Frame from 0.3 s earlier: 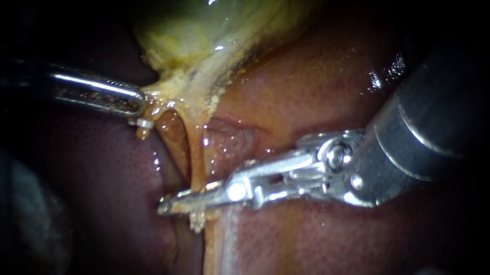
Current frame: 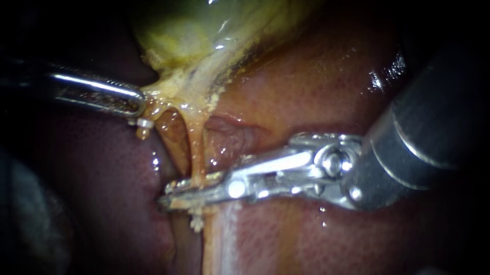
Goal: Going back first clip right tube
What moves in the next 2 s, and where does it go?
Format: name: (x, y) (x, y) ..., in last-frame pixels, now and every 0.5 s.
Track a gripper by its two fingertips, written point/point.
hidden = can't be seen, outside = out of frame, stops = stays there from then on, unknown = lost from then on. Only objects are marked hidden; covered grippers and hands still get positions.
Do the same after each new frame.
white surgical clip: (192, 193) (203, 193) (206, 194) (208, 195) (210, 196)
thin yellowish tissue tube: (198, 163) (203, 167) (206, 169) (210, 171) (212, 173)
left gripper: (145, 99)/(142, 110) (145, 100)/(142, 111) (150, 102)/(147, 113) (155, 103)/(152, 114) (158, 104)/(155, 115)
right gripper: (167, 188)/(162, 204) (188, 168)/(175, 208) (229, 153)/(221, 198) (270, 138)/(267, 188) (295, 128)/(295, 183)

